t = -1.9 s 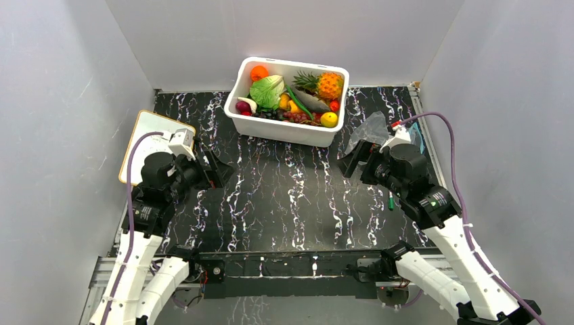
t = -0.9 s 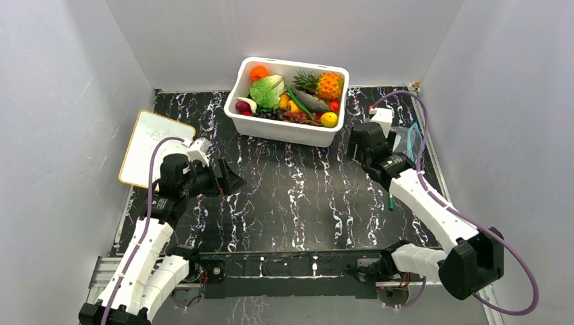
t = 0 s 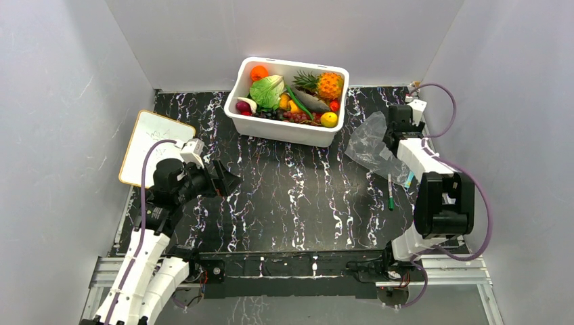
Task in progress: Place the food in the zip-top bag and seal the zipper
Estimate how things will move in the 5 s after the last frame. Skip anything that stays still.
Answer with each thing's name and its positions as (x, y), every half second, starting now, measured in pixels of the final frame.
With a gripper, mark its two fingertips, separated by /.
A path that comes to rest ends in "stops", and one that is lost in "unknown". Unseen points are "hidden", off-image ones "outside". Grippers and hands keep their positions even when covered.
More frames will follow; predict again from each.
clear zip-top bag: (384, 149) (384, 149) (385, 147) (387, 141) (395, 130) (378, 128) (347, 135) (294, 157) (260, 163) (246, 157) (242, 155)
robot's left gripper: (220, 178)/(241, 178) (220, 178)/(241, 177) (220, 178)/(241, 177) (219, 175)/(240, 176) (219, 176)/(240, 176) (223, 176)/(242, 174) (230, 175)/(246, 174) (231, 166)/(247, 165) (235, 161)/(250, 160) stops
robot's right gripper: (397, 138)/(411, 143) (405, 141)/(418, 146) (408, 145)/(410, 146) (414, 134)/(415, 135) (421, 112)/(423, 113) (402, 105)/(404, 106) (346, 128)/(347, 128) (294, 146)/(295, 146) (259, 148)/(261, 149) (248, 143)/(249, 144) (246, 140)/(247, 141)

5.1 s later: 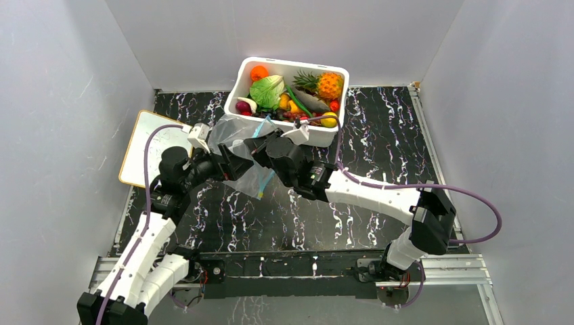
clear zip-top bag: (241, 154) (237, 150) (234, 147) (232, 150) (237, 156) (241, 161) (240, 157) (237, 154) (233, 151) (240, 162) (246, 170)
robot's left gripper: (235, 160)/(253, 161) (235, 160)/(250, 162) (232, 158)/(246, 160) (239, 155)/(243, 156) (239, 160)/(240, 160) (236, 158)/(251, 164) (232, 156)/(249, 162) (233, 156)/(249, 161) (238, 158)/(239, 158) (237, 160)/(238, 160) (240, 164)/(241, 164)
robot's right gripper: (246, 140)/(247, 141) (243, 138)/(244, 139) (243, 139)/(244, 140) (243, 139)/(243, 140) (254, 146)/(255, 147) (257, 144)/(258, 145) (248, 145)/(248, 146) (246, 144)/(246, 145) (244, 146)/(245, 147) (256, 148)/(267, 157) (283, 160)/(296, 166)

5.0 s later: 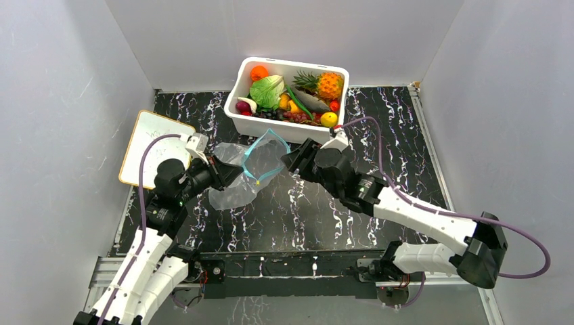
robot's left gripper: (242, 167)/(242, 167) (243, 169)/(247, 170) (238, 152)/(256, 157) (236, 154)/(246, 156) (228, 148)/(229, 148) (233, 161)/(234, 161) (235, 164)/(236, 164) stops
robot's right gripper: (284, 157)/(297, 163) (288, 160)/(290, 160) (278, 156)/(280, 156) (266, 154)/(268, 154) (277, 168)/(279, 169) (265, 157)/(282, 155) (294, 111)/(318, 106) (304, 102)/(325, 91) (305, 95)/(320, 80) (313, 89)/(323, 76) (316, 80)/(319, 76)

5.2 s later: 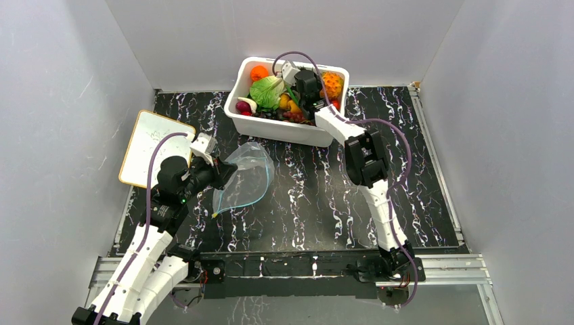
toy pineapple: (322, 84) (323, 84) (324, 84) (323, 84) (323, 84) (323, 84) (324, 80) (322, 81) (310, 100) (287, 128) (260, 154)
robot's left gripper: (236, 165)/(237, 165) (235, 165)/(236, 165) (235, 165)/(236, 165) (236, 165)/(236, 165) (236, 166)/(237, 166) (237, 166)/(237, 166) (236, 166)/(237, 166) (236, 166)/(237, 166) (237, 161)/(238, 161) (241, 157)/(241, 157) (246, 154)/(246, 154)
robot's right gripper: (316, 80)/(319, 77) (324, 69)/(326, 68) (312, 81)/(328, 68) (306, 91)/(322, 74) (311, 83)/(320, 72) (312, 80)/(317, 74) (316, 67)/(322, 62) (312, 73)/(320, 69) (306, 98)/(313, 93) (291, 121)/(295, 113) (259, 156)/(261, 146)

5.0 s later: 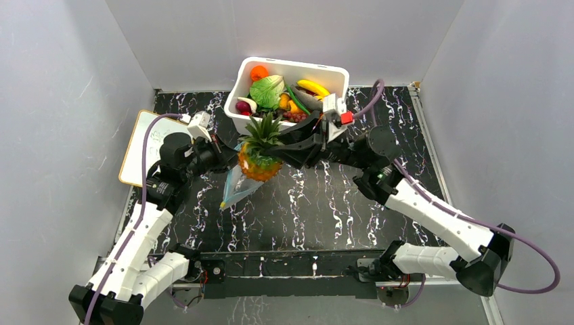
toy pineapple: (260, 154) (257, 172) (262, 176) (266, 179) (266, 180) (261, 179) (258, 177) (257, 176) (256, 176) (255, 180) (249, 184)
robot's left gripper: (244, 154)/(245, 154) (247, 152)/(247, 152) (251, 154)/(251, 154) (254, 157)/(255, 157) (257, 161)/(257, 161) (256, 161)/(257, 161) (254, 155)/(254, 155) (253, 154)/(253, 153) (253, 156)/(253, 156) (248, 159)/(248, 159) (246, 158)/(246, 158)
robot's right gripper: (266, 146)/(268, 136) (260, 169)/(262, 160) (266, 171)/(267, 160) (272, 188)/(273, 178) (271, 190)/(271, 180) (275, 191)/(276, 168) (281, 166)/(292, 154) (291, 175)/(301, 175) (288, 181)/(291, 181) (282, 174)/(284, 175) (278, 171)/(279, 172)

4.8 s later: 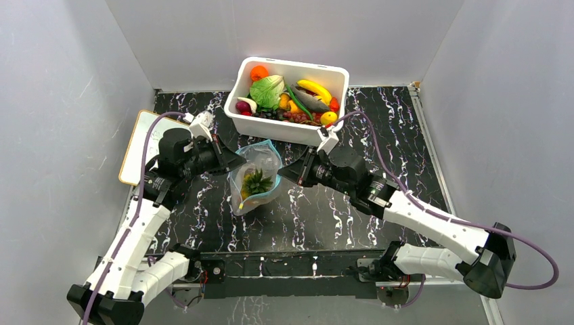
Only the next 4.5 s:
clear zip-top bag: (255, 177) (247, 177) (253, 177) (256, 177) (253, 174) (251, 182) (252, 186) stops
robot's left gripper: (245, 159)/(246, 159) (241, 159)/(244, 159) (236, 167)/(249, 169) (242, 159)/(257, 165) (249, 158)/(250, 158) (243, 153)/(243, 154) (246, 170)/(247, 170) (246, 172)/(247, 173) stops
robot's right gripper: (279, 170)/(280, 170) (277, 171)/(278, 171) (279, 173)/(280, 173) (277, 173)/(278, 173) (279, 171)/(280, 171) (285, 175)/(288, 175) (284, 139)/(300, 133) (303, 110)/(318, 103) (308, 108)/(321, 100) (314, 113)/(324, 105)

